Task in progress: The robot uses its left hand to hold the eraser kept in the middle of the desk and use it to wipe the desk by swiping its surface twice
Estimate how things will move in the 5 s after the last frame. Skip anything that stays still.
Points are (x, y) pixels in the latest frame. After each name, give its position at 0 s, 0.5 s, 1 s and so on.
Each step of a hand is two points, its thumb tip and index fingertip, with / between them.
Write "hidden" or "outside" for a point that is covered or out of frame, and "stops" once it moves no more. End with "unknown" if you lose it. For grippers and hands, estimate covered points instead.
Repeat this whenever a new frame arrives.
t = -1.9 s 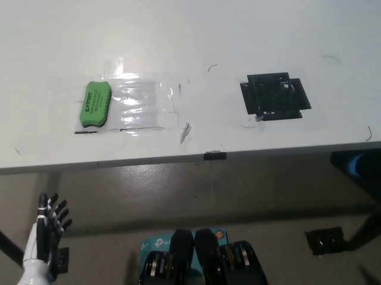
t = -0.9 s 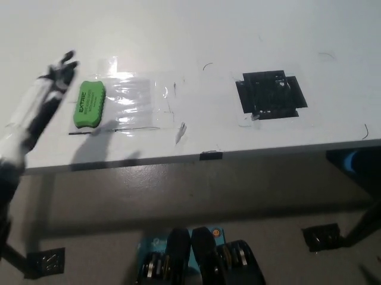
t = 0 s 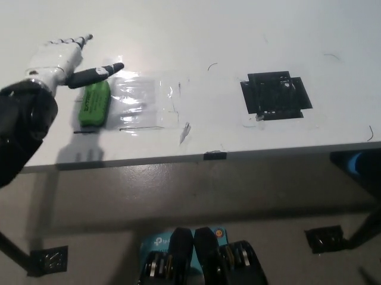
green whiteboard eraser: (95, 104) (95, 104) (95, 104) (95, 104) (99, 104) (100, 104) (101, 106) (108, 109) (113, 110) (130, 110) (192, 116)
left robot hand: (123, 65)/(92, 36) (102, 60)/(70, 15) (124, 53)/(88, 9) (116, 90)/(82, 53) (126, 114)/(95, 80) (141, 110)/(110, 75) (142, 121)/(109, 87) (150, 126)/(116, 94) (158, 126)/(120, 96) (170, 122)/(138, 96) (234, 140)/(203, 103)
right robot hand: outside outside outside outside outside outside outside outside outside (370, 195)/(380, 190) (362, 194)/(380, 190)

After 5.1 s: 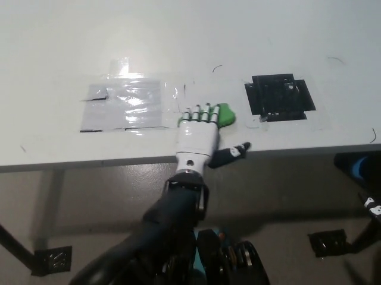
green whiteboard eraser: (207, 117) (237, 125) (238, 125) (192, 119) (181, 119) (55, 116) (23, 123) (36, 118) (32, 120) (33, 120) (36, 120)
left robot hand: (249, 144)/(218, 105) (277, 159)/(250, 113) (276, 161)/(252, 113) (229, 155)/(206, 106) (221, 153)/(193, 106) (102, 129)/(63, 100) (74, 129)/(29, 106) (84, 119)/(40, 97) (121, 35)/(73, 0) (123, 97)/(80, 49) (115, 199)/(99, 147)
right robot hand: (360, 194)/(380, 190) (355, 195)/(380, 193) (350, 203)/(380, 201) (356, 213)/(380, 208) (374, 215)/(380, 210) outside outside outside outside outside outside

